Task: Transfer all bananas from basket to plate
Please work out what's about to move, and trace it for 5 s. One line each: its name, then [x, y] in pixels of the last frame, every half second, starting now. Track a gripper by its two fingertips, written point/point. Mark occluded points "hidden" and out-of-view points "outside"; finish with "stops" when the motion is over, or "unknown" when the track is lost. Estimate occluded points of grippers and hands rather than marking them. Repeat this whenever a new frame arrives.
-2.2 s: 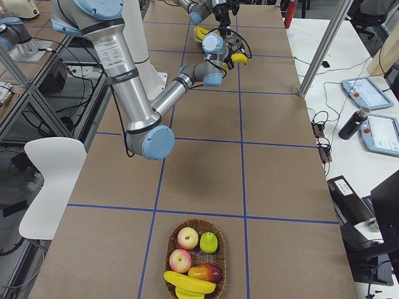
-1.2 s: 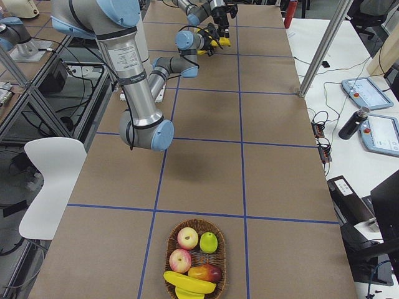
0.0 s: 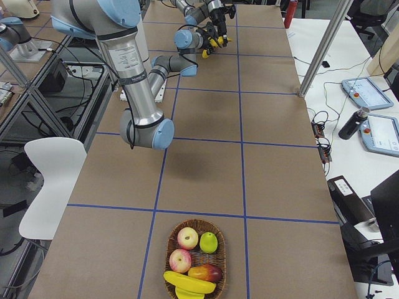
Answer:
yellow banana: [214, 44] [213, 42] [211, 40] [209, 36] [209, 35] stops
robot's left gripper: [225, 48]/[226, 45] [225, 47]/[226, 45] [223, 43]/[224, 41] [220, 38]/[221, 38] [218, 38]/[219, 39] [215, 37]/[216, 40] [212, 36]/[213, 40] [215, 30]/[217, 39] [217, 25]/[217, 35] [214, 27]/[214, 34] [214, 29]/[213, 35]
robot's right gripper: [209, 38]/[214, 48] [213, 43]/[219, 57] [230, 66]/[235, 80] [240, 92]/[247, 105] [243, 105]/[251, 118] [243, 109]/[252, 121] [243, 109]/[252, 122] [243, 110]/[251, 123] [243, 115]/[251, 128] [240, 137]/[249, 152] [222, 188]/[233, 208]

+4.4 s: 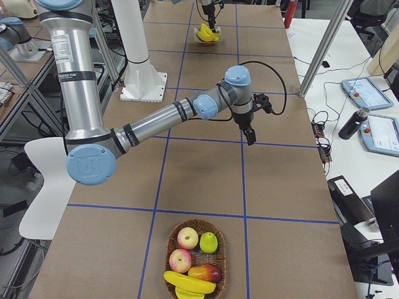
long yellow banana: [190, 283] [190, 283] [190, 283] [190, 283] [190, 283] [190, 283] [190, 283] [202, 271] [219, 255] [237, 239] [250, 176]
robot's left gripper: [214, 26]/[214, 34] [214, 28]/[213, 35] [214, 29]/[213, 35] [214, 29]/[213, 35] [214, 29]/[213, 35] [214, 29]/[213, 35] [214, 29]/[213, 36] [215, 30]/[214, 37] [215, 31]/[214, 37] [215, 33]/[215, 39] [213, 38]/[213, 43]
robot's right gripper: [242, 130]/[250, 145] [227, 173]/[238, 191] [209, 225]/[219, 248] [197, 257]/[203, 284] [192, 274]/outside [191, 278]/outside [191, 274]/outside [193, 278]/[193, 292] [209, 274]/[210, 286] [237, 236]/[238, 248] [253, 172]/[253, 182]

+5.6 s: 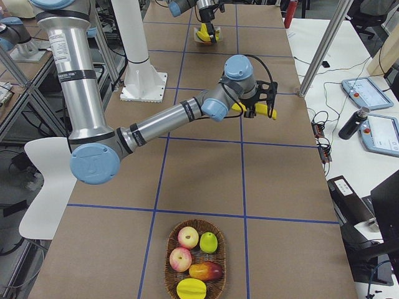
long yellow banana: [255, 109] [244, 81] [234, 60] [228, 53] [221, 46] [218, 43] [216, 42] [217, 40] [217, 36] [216, 33] [212, 31]
robot's left gripper: [215, 45]/[213, 44] [213, 46]/[211, 45] [211, 46]/[208, 43] [207, 47]/[204, 44] [205, 47]/[202, 43] [205, 48]/[203, 46] [205, 48]/[204, 47] [207, 49]/[206, 48] [212, 42]/[210, 43] [211, 35]/[208, 38] [208, 31]/[204, 33]
robot's right gripper: [256, 106]/[254, 115] [246, 72]/[244, 79] [228, 55]/[226, 62] [221, 45]/[219, 53] [217, 42]/[216, 49] [215, 40]/[214, 47] [217, 34]/[216, 50] [230, 48]/[229, 65] [239, 74]/[238, 90] [242, 90]/[243, 105] [244, 93]/[245, 108]

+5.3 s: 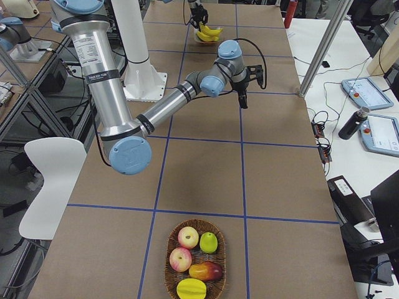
robot's left gripper: [205, 32]/[201, 34] [201, 33]/[197, 35] [205, 30]/[195, 35] [209, 22]/[200, 27] [217, 2]/[211, 8] outside outside outside outside outside outside
robot's right gripper: [244, 93]/[246, 108] [245, 92]/[247, 108] [246, 93]/[247, 108] [246, 98]/[247, 113] [240, 119]/[244, 135] [237, 146]/[242, 164] [219, 179]/[225, 200] [209, 194]/[212, 216] [207, 202]/[209, 224] stops

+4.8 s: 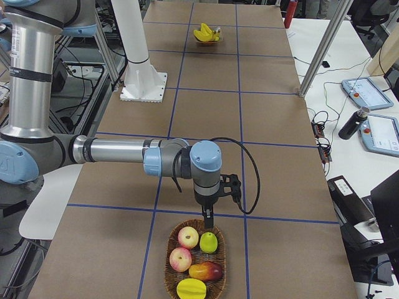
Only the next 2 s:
robot's right gripper: [206, 202]/[208, 225] [206, 202]/[208, 225] [205, 203]/[207, 226] [197, 207]/[198, 230] [188, 211]/[187, 234]

